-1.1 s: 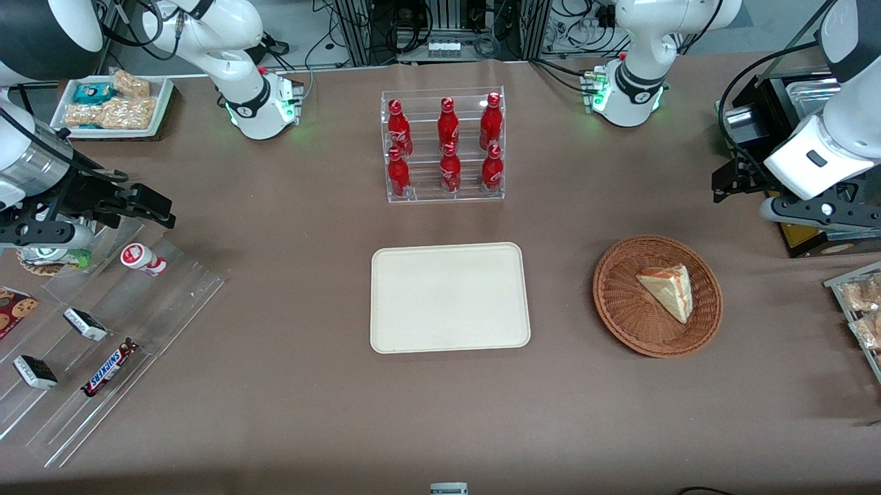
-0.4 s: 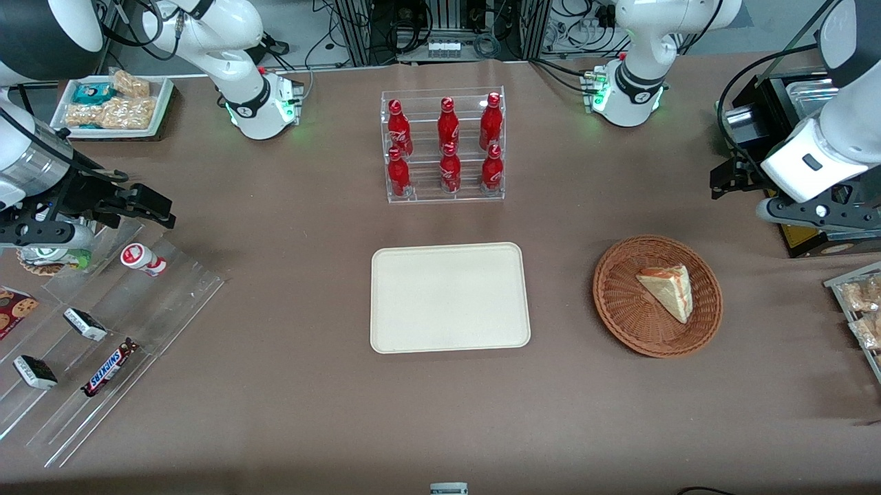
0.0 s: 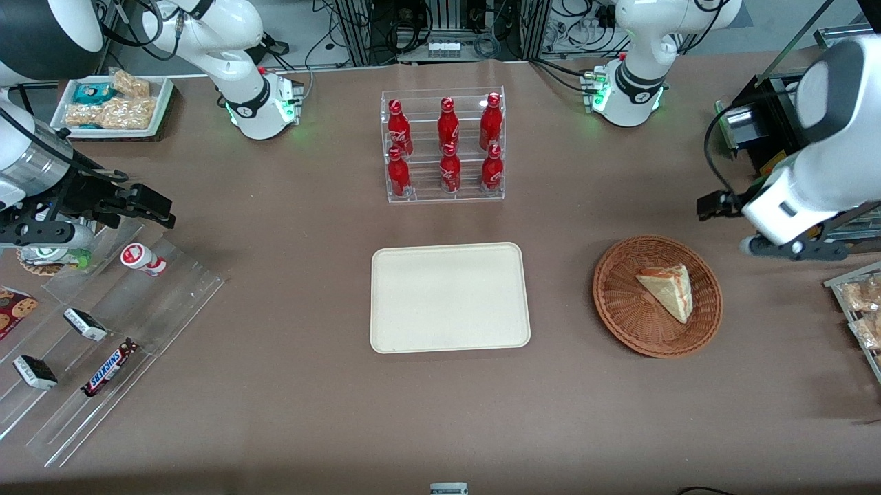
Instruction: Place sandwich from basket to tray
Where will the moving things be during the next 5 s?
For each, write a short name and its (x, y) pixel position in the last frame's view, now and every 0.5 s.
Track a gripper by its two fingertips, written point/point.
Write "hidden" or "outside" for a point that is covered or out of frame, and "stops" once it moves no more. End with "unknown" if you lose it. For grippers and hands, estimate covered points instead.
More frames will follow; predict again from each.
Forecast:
triangular sandwich: (668, 292) (668, 292) (668, 292) (665, 293) (662, 295) (609, 301) (507, 302) (457, 294) (450, 298) stops
gripper: (702, 217)/(754, 220) (674, 256)/(718, 258) (670, 277)/(703, 260) (667, 293)/(686, 266) (670, 292)/(677, 281) (607, 292)/(613, 288) (501, 290)/(507, 289) (453, 281)/(459, 280) (446, 288)/(461, 285) (457, 283)/(499, 273) (563, 290)/(606, 276)

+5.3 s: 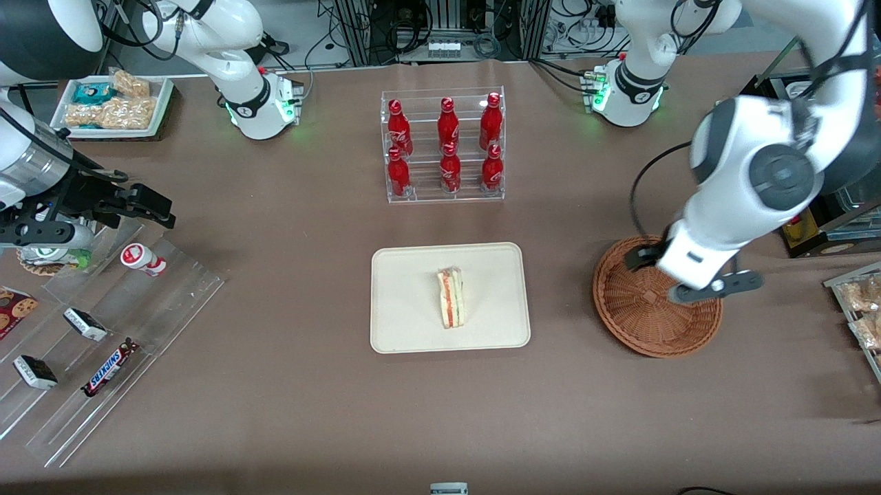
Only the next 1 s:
gripper: (635, 267)/(682, 258) (681, 230)/(734, 226) (730, 198)/(788, 200)

